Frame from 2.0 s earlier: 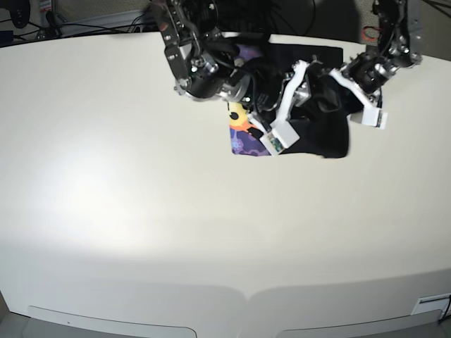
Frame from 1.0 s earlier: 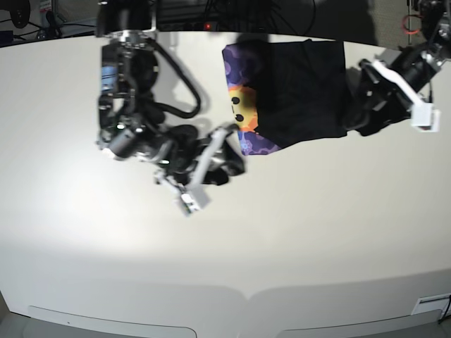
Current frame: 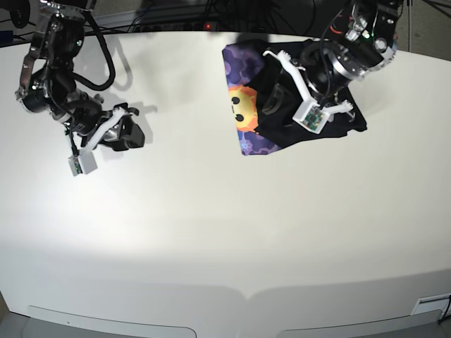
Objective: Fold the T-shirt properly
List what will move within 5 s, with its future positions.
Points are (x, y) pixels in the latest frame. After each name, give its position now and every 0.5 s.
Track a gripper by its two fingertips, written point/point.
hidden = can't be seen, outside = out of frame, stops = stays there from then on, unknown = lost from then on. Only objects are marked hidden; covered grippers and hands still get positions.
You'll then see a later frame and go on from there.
black T-shirt with sun print: (288, 94) (288, 94) (294, 92) (308, 82) (310, 95) (247, 114) (294, 106) stops
robot's left gripper: (274, 117)/(258, 104) (269, 89)/(268, 88) (342, 72)/(341, 71) (353, 61)/(352, 61) (355, 91)/(354, 91) (302, 120)/(301, 120) (351, 101)/(350, 101) (391, 87)/(379, 85) (374, 124)/(361, 119) (358, 120)/(346, 113) (359, 115)/(350, 106)
robot's right gripper: (143, 155)/(131, 159) (142, 156)/(130, 160) (144, 158)/(132, 162) (145, 159)/(133, 163) (145, 158)/(133, 162) (148, 160)/(136, 163) (150, 159)/(138, 163) (182, 150)/(171, 156) (183, 150)/(171, 156) (179, 149)/(167, 155) (179, 150)/(167, 156)

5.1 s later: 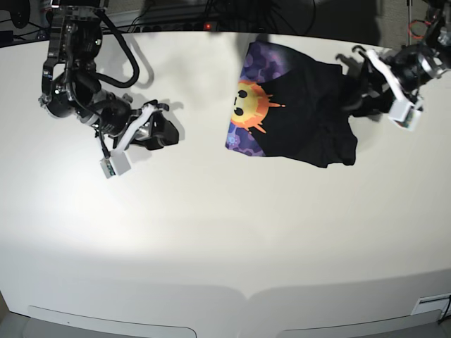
black T-shirt with sun print: (294, 106) (294, 106) (294, 106) (294, 106) (294, 106) (294, 106) (294, 106) (311, 101) (317, 99) (317, 99) (312, 107)
robot's left gripper: (346, 107)/(336, 98) (343, 116)/(331, 104) (342, 112)/(334, 104) (337, 106)/(337, 106) (348, 119)/(332, 104) (336, 114)/(326, 106) (343, 82)/(341, 81) (384, 78)/(380, 77) (396, 87)/(395, 87) (366, 72)/(366, 72) (365, 97)/(365, 97)
robot's right gripper: (179, 150)/(167, 156) (179, 149)/(167, 155) (179, 148)/(167, 154) (179, 150)/(167, 156) (179, 150)/(167, 156) (179, 150)/(167, 156) (179, 150)/(167, 156) (182, 152)/(170, 158) (190, 158)/(184, 162) (277, 167)/(277, 167) (261, 149)/(261, 149)

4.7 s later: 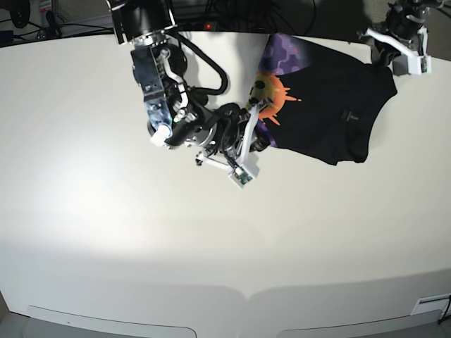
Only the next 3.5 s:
black T-shirt with sun print: (317, 99) (309, 113) (294, 115) (279, 118) (267, 120) stops
robot's left gripper: (368, 68)/(368, 68) (363, 115)/(363, 115) (322, 145)/(322, 145) (323, 174)/(323, 174) (352, 111)/(352, 111) (383, 15)/(383, 15) outside outside
robot's right gripper: (277, 156)/(277, 156) (238, 139)/(238, 139) (235, 104)/(235, 104) (218, 113)/(218, 113) (169, 94)/(169, 94) (170, 2)/(170, 2) outside (130, 10)/(130, 10)

